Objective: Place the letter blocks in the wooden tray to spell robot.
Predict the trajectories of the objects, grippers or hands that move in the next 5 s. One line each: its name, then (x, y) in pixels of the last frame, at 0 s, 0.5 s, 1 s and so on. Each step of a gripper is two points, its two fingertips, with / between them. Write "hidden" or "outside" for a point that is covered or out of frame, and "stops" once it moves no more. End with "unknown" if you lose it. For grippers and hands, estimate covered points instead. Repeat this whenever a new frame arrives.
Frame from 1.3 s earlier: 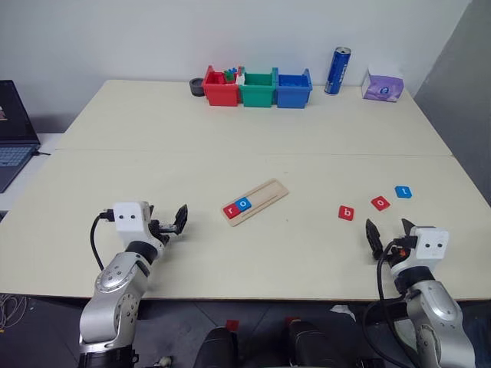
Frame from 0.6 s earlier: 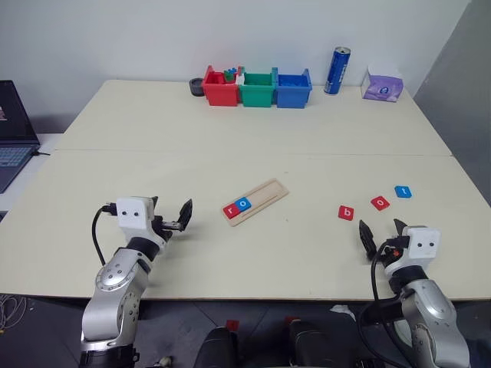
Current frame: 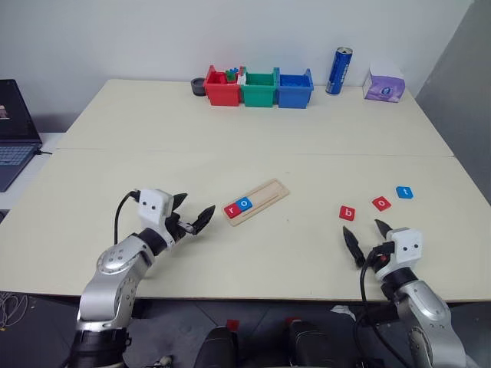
wooden tray: (255, 202) (254, 202) (254, 202) (254, 202) (253, 203) (275, 222) (296, 238) (303, 243) (299, 242) stops
red letter r block: (232, 211) (231, 210) (230, 209) (229, 208) (228, 210) (247, 224) (265, 236) (272, 238) (268, 238) stops
blue letter o block: (244, 204) (243, 204) (242, 203) (242, 203) (241, 205) (261, 221) (281, 236) (288, 239) (284, 239) stops
left gripper: (188, 193)/(215, 205) (203, 194)/(226, 209) (218, 195)/(237, 214) (230, 195)/(247, 217) (231, 198)/(244, 220) (254, 213)/(260, 237) (275, 225)/(277, 252) (283, 227)/(283, 258) (271, 216)/(273, 249) (257, 212)/(261, 246) (252, 215)/(258, 249)
right gripper: (343, 225)/(374, 219) (325, 238)/(352, 223) (308, 250)/(330, 227) (294, 260)/(311, 230) (291, 259)/(310, 227) (316, 264)/(336, 235) (338, 268)/(361, 241) (342, 267)/(367, 240) (342, 242)/(369, 223) (336, 221)/(362, 207) (335, 220)/(357, 207)

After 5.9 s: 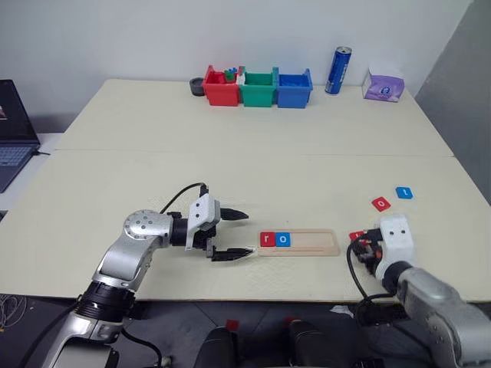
red letter b block: (358, 238) (357, 247) (357, 247) (356, 247) (356, 249) (340, 246) (312, 239) (304, 236) stops
right gripper: (352, 242)/(366, 232) (350, 245)/(370, 237) (353, 242)/(376, 228) (355, 252)/(370, 228) (351, 255)/(359, 237) (336, 254)/(339, 237) (309, 247)/(310, 230) (300, 244)/(302, 228) (298, 245)/(299, 225) (297, 247)/(299, 217) (299, 251)/(301, 227)

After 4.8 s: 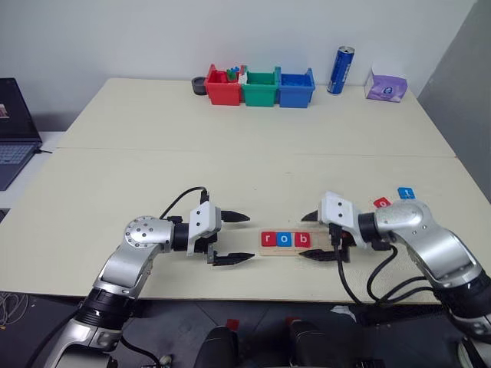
red letter b block: (302, 239) (301, 239) (301, 238) (301, 236) (300, 236) (295, 237) (293, 237) stops
red letter o block: (382, 204) (382, 203) (381, 203) (381, 203) (381, 203) (381, 203) (381, 203) (381, 203) (380, 208) (381, 217) (374, 234)
right gripper: (298, 253)/(301, 220) (300, 249)/(302, 236) (299, 245)/(301, 241) (300, 238)/(303, 235) (308, 236)/(309, 233) (303, 239)/(305, 236) (321, 227)/(329, 220) (354, 208)/(375, 194) (367, 212)/(390, 200) (372, 221)/(390, 210) (367, 238)/(381, 228)

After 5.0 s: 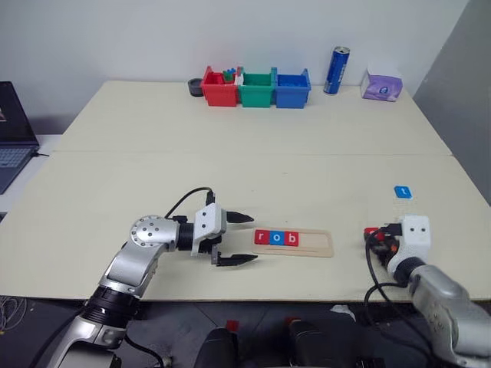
red letter o block: (374, 234) (364, 245) (365, 245) (364, 245) (364, 245) (347, 235) (311, 239) stops
right gripper: (367, 238)/(381, 228) (353, 248)/(371, 234) (364, 216)/(394, 210) (350, 254)/(367, 229) (355, 256)/(365, 232) (342, 242)/(347, 226) (308, 248)/(311, 230) (308, 245)/(310, 228) (307, 246)/(309, 223) (307, 242)/(309, 219) (308, 227)/(309, 224)

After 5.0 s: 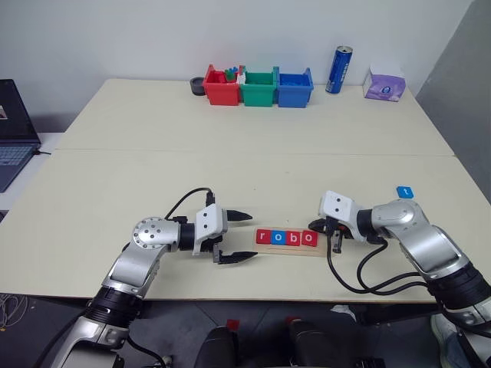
red letter o block: (310, 238) (309, 239) (310, 239) (308, 239) (303, 239) stops
blue letter t block: (405, 192) (405, 192) (407, 193) (404, 192) (404, 192) (404, 192) (403, 191) (398, 196) (378, 222) (360, 237) (355, 238)
right gripper: (308, 227)/(309, 224) (305, 229)/(307, 226) (314, 228)/(315, 225) (318, 241)/(320, 238) (310, 243)/(312, 240) (323, 226)/(330, 222) (370, 187)/(397, 179) (385, 192)/(408, 187) (368, 223)/(386, 212) (352, 231)/(372, 221) (347, 208)/(378, 203)

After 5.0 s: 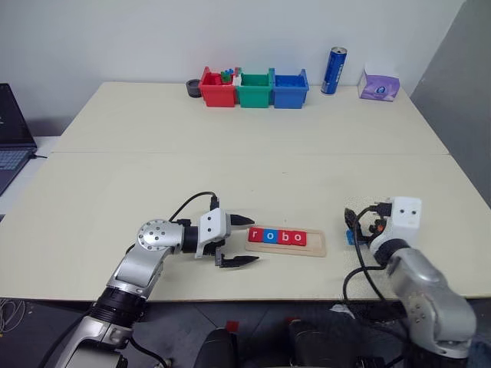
blue letter t block: (355, 238) (357, 238) (357, 238) (348, 237) (329, 241) (319, 239) (317, 240) (316, 240) (316, 240) (314, 239) (311, 238)
left gripper: (255, 222)/(259, 258) (256, 222)/(260, 257) (257, 221)/(261, 256) (256, 222)/(260, 257) (255, 222)/(260, 258) (255, 221)/(260, 257) (255, 221)/(260, 256) (255, 221)/(260, 256) (255, 221)/(259, 256) (253, 218)/(258, 252) (248, 215)/(255, 248)
right gripper: (347, 208)/(378, 203) (345, 227)/(366, 213) (351, 251)/(358, 222) (345, 246)/(350, 226) (327, 250)/(330, 233) (317, 248)/(320, 231) (315, 250)/(318, 228) (316, 252)/(320, 225) (321, 248)/(325, 232) (322, 245)/(324, 242) (322, 239)/(324, 236)

